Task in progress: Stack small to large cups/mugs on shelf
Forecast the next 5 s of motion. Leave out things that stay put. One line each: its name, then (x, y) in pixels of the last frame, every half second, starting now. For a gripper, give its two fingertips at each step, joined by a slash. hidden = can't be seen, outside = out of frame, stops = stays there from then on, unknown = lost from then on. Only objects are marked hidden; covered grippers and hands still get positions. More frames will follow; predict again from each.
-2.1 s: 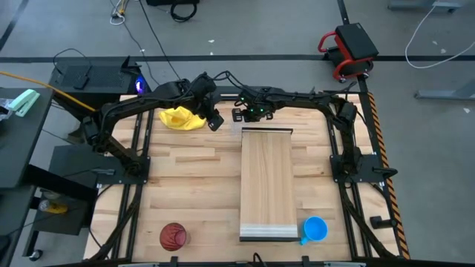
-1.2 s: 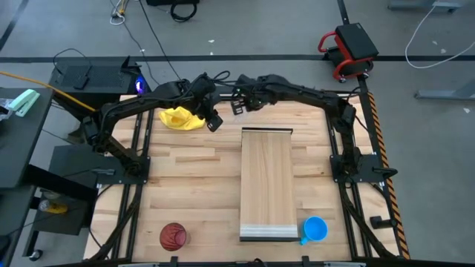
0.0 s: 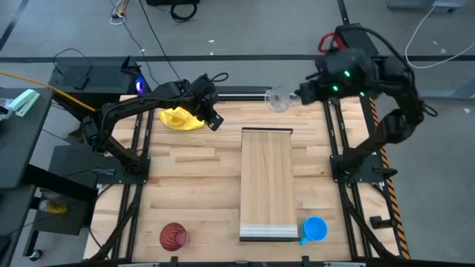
clear plastic cup: (281, 99) (276, 132) (268, 151) (271, 154) stops
robot's left gripper: (219, 121)/(219, 122) (216, 124)/(216, 124) (215, 124)/(216, 124) (215, 124)/(216, 124) (215, 124)/(215, 124) (215, 124)/(215, 124) (215, 124)/(215, 124) (215, 124)/(216, 124) (215, 124)/(216, 124) (223, 128)/(224, 128) (231, 136)/(231, 136)
robot's right gripper: (295, 94)/(295, 94) (294, 139)/(294, 139) (282, 148)/(282, 148) (282, 147)/(282, 147) (286, 153)/(286, 153) (286, 154)/(286, 154) (282, 153)/(285, 154) (280, 148)/(284, 148) (299, 159)/(301, 158) (294, 177)/(294, 177) (275, 169)/(275, 169)

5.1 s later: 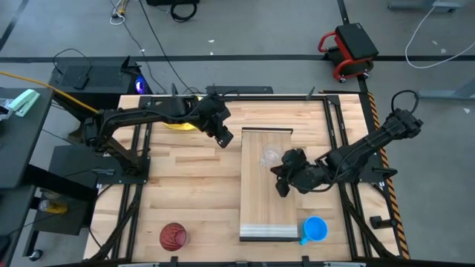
robot's left gripper: (231, 137)/(231, 138) (233, 139)/(233, 140) (235, 145)/(235, 145) (252, 168)/(252, 168) (262, 166)/(263, 166) (262, 157)/(262, 157) (261, 154)/(262, 154) (261, 152)/(261, 152) (262, 160)/(262, 160) (243, 179)/(243, 179) (232, 188)/(233, 189)
robot's right gripper: (271, 169)/(271, 169) (263, 163)/(263, 163) (258, 160)/(258, 160) (295, 143)/(295, 143) (288, 145)/(288, 145) (285, 146)/(285, 146) (285, 148)/(285, 148) (285, 149)/(285, 149) (289, 151)/(289, 150) (316, 168)/(317, 168) (335, 204)/(336, 204)

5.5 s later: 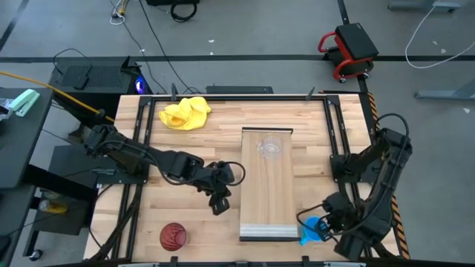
blue mug: (314, 229) (314, 229) (314, 229) (314, 229) (314, 229) (313, 229) (312, 228) (308, 220) (304, 211) (291, 195) (275, 175)
robot's right gripper: (332, 219)/(334, 218) (331, 224)/(333, 222) (321, 222)/(324, 219) (321, 221)/(324, 218) (321, 223)/(324, 220) (320, 224)/(323, 221) (323, 224)/(324, 223) (329, 222)/(329, 222) (323, 209)/(324, 209) (300, 181)/(300, 181) (288, 169)/(288, 169)

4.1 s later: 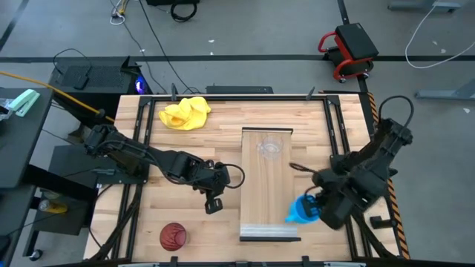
blue mug: (304, 210) (287, 191) (272, 173) (271, 176) (271, 177) (271, 176) (271, 176) (271, 176) (272, 174) stops
robot's left gripper: (223, 193)/(223, 193) (223, 192)/(223, 193) (224, 188)/(224, 189) (225, 186)/(225, 186) (225, 186)/(226, 186) (225, 186)/(226, 186) (236, 185)/(237, 186) (251, 204)/(251, 205) (260, 194)/(260, 194) (259, 187)/(260, 188) (259, 186)/(259, 187)
robot's right gripper: (318, 205)/(319, 205) (297, 177)/(297, 177) (288, 169)/(288, 169) (284, 172)/(285, 172) (283, 172)/(285, 171) (282, 173)/(286, 171) (289, 173)/(292, 170) (305, 191)/(305, 191) (296, 189)/(296, 189) (300, 179)/(300, 179) (301, 167)/(301, 167)

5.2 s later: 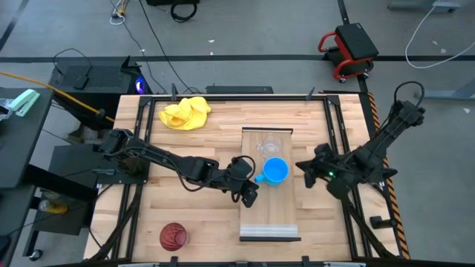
robot's left gripper: (258, 186)/(259, 187) (256, 186)/(256, 187) (253, 186)/(254, 187) (250, 187)/(251, 188) (248, 185)/(248, 185) (245, 183)/(245, 183) (209, 187)/(209, 187) (170, 213)/(170, 213) (159, 223)/(162, 224) (163, 226)/(166, 228) (164, 227)/(168, 229)
robot's right gripper: (296, 164)/(296, 164) (285, 161)/(285, 161) (283, 170)/(283, 170) (283, 170)/(283, 170) (284, 174)/(284, 174) (285, 175)/(285, 175) (297, 189)/(297, 189) (310, 204)/(310, 203) (310, 207)/(310, 205) (311, 212)/(312, 209) (311, 212)/(311, 209)

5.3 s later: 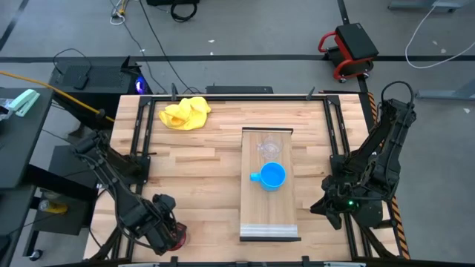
tall red tumbler: (174, 237) (177, 235) (186, 227) (197, 219) (215, 203) (235, 200) (251, 203) (259, 205) stops
robot's left gripper: (165, 226)/(169, 228) (168, 225)/(170, 226) (177, 220)/(177, 220) (188, 215)/(188, 215) (201, 193)/(201, 193) (221, 186)/(221, 186) (238, 190)/(238, 190) (249, 194)/(249, 194) stops
robot's right gripper: (311, 212)/(311, 209) (311, 212)/(311, 209) (311, 212)/(311, 209) (312, 213)/(313, 210) (312, 211)/(312, 208) (308, 198)/(308, 198) (297, 206)/(297, 206) (287, 213)/(288, 212) (286, 215)/(286, 215) (286, 215)/(286, 215) (280, 219)/(280, 219)

